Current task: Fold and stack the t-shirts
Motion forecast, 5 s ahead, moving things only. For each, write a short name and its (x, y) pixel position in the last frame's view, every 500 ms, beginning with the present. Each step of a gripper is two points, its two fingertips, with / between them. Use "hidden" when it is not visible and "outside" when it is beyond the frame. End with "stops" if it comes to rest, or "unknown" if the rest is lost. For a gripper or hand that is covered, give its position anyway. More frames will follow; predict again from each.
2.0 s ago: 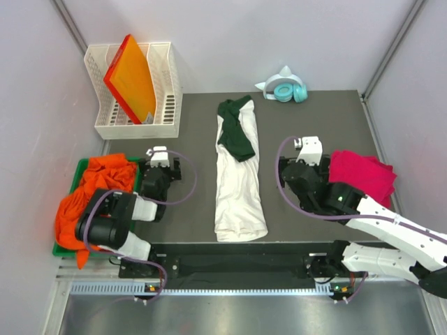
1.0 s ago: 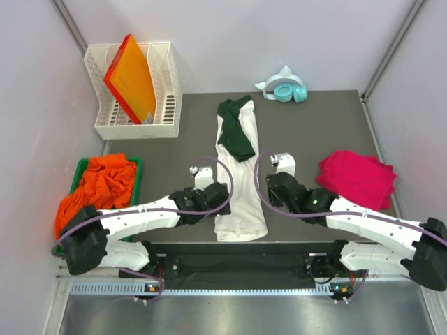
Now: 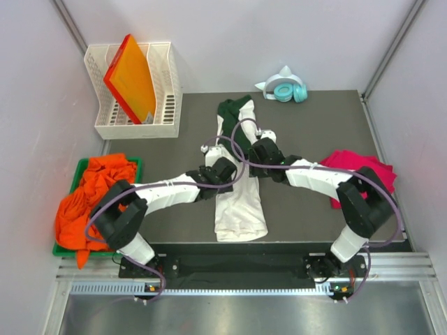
robot's left gripper: (214, 186)/(228, 184) (228, 177)/(228, 177) (225, 178)/(225, 178) (217, 184)/(217, 184) (204, 180)/(217, 177) (233, 176)/(233, 176) (236, 174)/(236, 174) (225, 178)/(225, 178) (209, 177)/(216, 176) (214, 210)/(221, 210) (214, 220)/(223, 219)
robot's right gripper: (251, 170)/(262, 169) (251, 163)/(254, 163) (255, 164)/(259, 164) (257, 163)/(261, 163) (259, 160)/(266, 160) (254, 157)/(255, 157) (255, 157)/(255, 157) (265, 153)/(265, 153) (269, 151)/(276, 152) (257, 203)/(269, 201) (255, 216)/(267, 214)

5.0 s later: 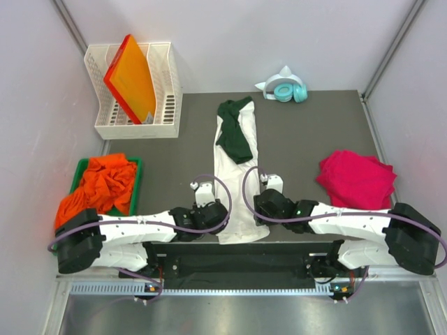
white and green t-shirt: (238, 174) (238, 174) (238, 174) (238, 175) (238, 175) (237, 173) (236, 155) (235, 146) (235, 141) (234, 137) (234, 137)
robot's left gripper: (214, 220)/(223, 219) (214, 222)/(223, 220) (212, 227)/(221, 225) (221, 230)/(229, 229) (229, 234)/(229, 234) (228, 222)/(228, 222) (217, 193)/(217, 193) (215, 158)/(215, 158) (218, 131)/(218, 131) (215, 127)/(217, 127) (200, 137)/(220, 131)
robot's right gripper: (255, 216)/(267, 214) (257, 222)/(267, 220) (254, 223)/(263, 222) (256, 227)/(266, 226) (264, 229)/(264, 229) (260, 220)/(261, 220) (260, 191)/(260, 191) (258, 154)/(258, 154) (257, 124)/(257, 124) (251, 124)/(255, 124) (253, 135)/(275, 137)

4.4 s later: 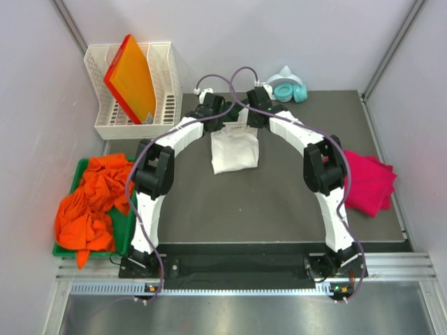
white and green t-shirt: (234, 137) (234, 137) (234, 137) (234, 138) (234, 141) (233, 143) (232, 155) (229, 176) (228, 183) stops
robot's left gripper: (216, 126)/(216, 126) (199, 135)/(219, 129) (202, 171)/(222, 165) (205, 167)/(225, 160) (211, 168)/(230, 160) (219, 171)/(224, 169) (220, 188)/(220, 188) (217, 214)/(217, 214) (200, 206)/(222, 203) (204, 182)/(204, 182) (218, 196)/(218, 196)
robot's right gripper: (253, 123)/(253, 123) (252, 131)/(273, 133) (247, 166)/(266, 167) (247, 165)/(262, 166) (253, 164)/(253, 164) (254, 170)/(254, 170) (254, 185)/(254, 185) (245, 211)/(245, 211) (236, 212)/(251, 208) (236, 176)/(236, 176) (234, 178)/(234, 178)

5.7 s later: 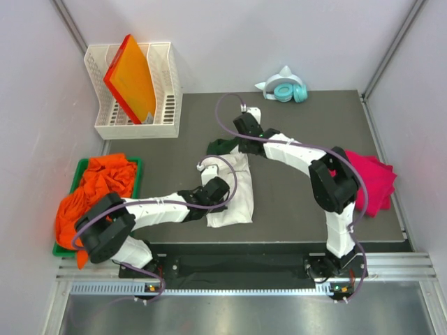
robot's left gripper: (223, 204)/(223, 204) (223, 197)/(223, 197) (222, 182)/(222, 182) (216, 204)/(216, 204) (212, 207)/(212, 207) (207, 194)/(217, 193) (205, 207)/(215, 205) (202, 208)/(213, 206) (201, 211)/(212, 209) (201, 211)/(211, 210) (203, 214)/(213, 212)
robot's right gripper: (245, 147)/(245, 147) (232, 154)/(232, 154) (231, 176)/(231, 176) (235, 158)/(235, 158) (238, 158)/(239, 158) (248, 148)/(258, 148) (251, 207)/(266, 204) (249, 213)/(264, 209) (249, 220)/(263, 216) (247, 215)/(254, 213) (250, 216)/(250, 216)

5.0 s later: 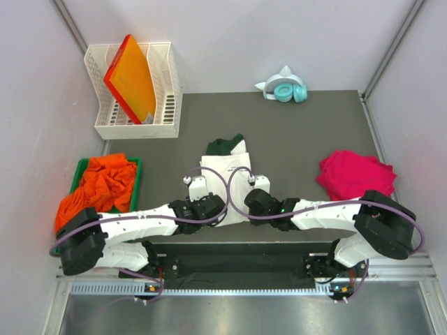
white and green t-shirt: (227, 183) (227, 183) (227, 183) (227, 183) (227, 183) (228, 185) (229, 191) (229, 185) (228, 175) (230, 168) (229, 163)
robot's left gripper: (204, 215)/(213, 213) (207, 220)/(215, 219) (201, 224)/(208, 222) (200, 225)/(207, 223) (202, 223)/(210, 221) (208, 224)/(212, 223) (211, 230)/(211, 230) (214, 218)/(214, 218) (202, 186)/(202, 186) (200, 164)/(200, 164) (196, 153)/(196, 153)
robot's right gripper: (250, 216)/(250, 216) (250, 216)/(250, 216) (250, 216)/(250, 216) (250, 216)/(250, 216) (250, 216)/(250, 216) (250, 216)/(250, 216) (254, 222)/(254, 222) (260, 216)/(260, 216) (253, 174)/(253, 174) (248, 155)/(249, 155) (241, 143)/(241, 143)

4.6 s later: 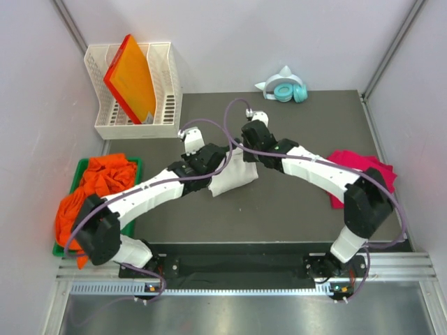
robot's left gripper: (199, 162)/(199, 162) (197, 154)/(197, 154) (196, 160)/(204, 158) (188, 148)/(206, 142) (218, 166)/(218, 166) (220, 172)/(220, 172) (218, 173)/(220, 172) (220, 169)/(222, 169) (225, 174)/(226, 174) (222, 178)/(223, 178) (221, 157)/(222, 156)
robot's right gripper: (247, 153)/(247, 153) (241, 144)/(241, 144) (242, 148)/(247, 148) (243, 130)/(255, 131) (239, 162)/(239, 162) (236, 166)/(236, 166) (236, 165)/(238, 165) (225, 147)/(227, 146) (229, 153)/(230, 153) (231, 147)/(233, 147) (253, 133)/(256, 134)

